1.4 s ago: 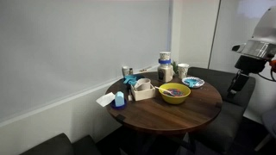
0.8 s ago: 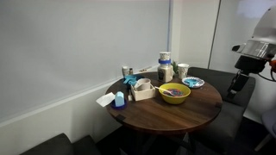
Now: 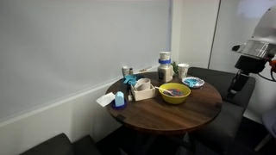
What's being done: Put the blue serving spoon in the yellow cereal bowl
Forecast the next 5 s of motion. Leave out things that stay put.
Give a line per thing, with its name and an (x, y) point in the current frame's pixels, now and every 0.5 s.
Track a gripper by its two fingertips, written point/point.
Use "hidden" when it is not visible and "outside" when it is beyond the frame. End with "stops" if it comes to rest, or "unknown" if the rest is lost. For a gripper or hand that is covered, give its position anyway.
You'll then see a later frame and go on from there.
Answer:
gripper: (230, 92)/(229, 98) (230, 92)/(229, 98) (230, 88)/(228, 92) (234, 78)/(233, 79) (234, 78)/(232, 78) (218, 74)/(212, 73) (207, 78)/(197, 76) (205, 80)/(194, 77) (205, 82)/(193, 79) (202, 86)/(190, 82) (195, 88)/(187, 86)

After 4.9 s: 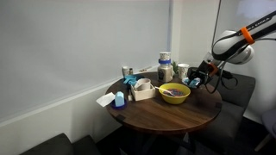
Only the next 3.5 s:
blue serving spoon: (191, 82) (190, 81) (188, 75) (186, 68) (186, 67) (186, 71) (184, 77) (183, 82)
gripper: (197, 88)/(188, 85) (190, 88)/(188, 87) (188, 83)/(187, 82) (190, 75)/(189, 75) (198, 75)/(198, 75) (204, 81)/(203, 80) (206, 88)/(205, 88) (199, 88)/(199, 87)

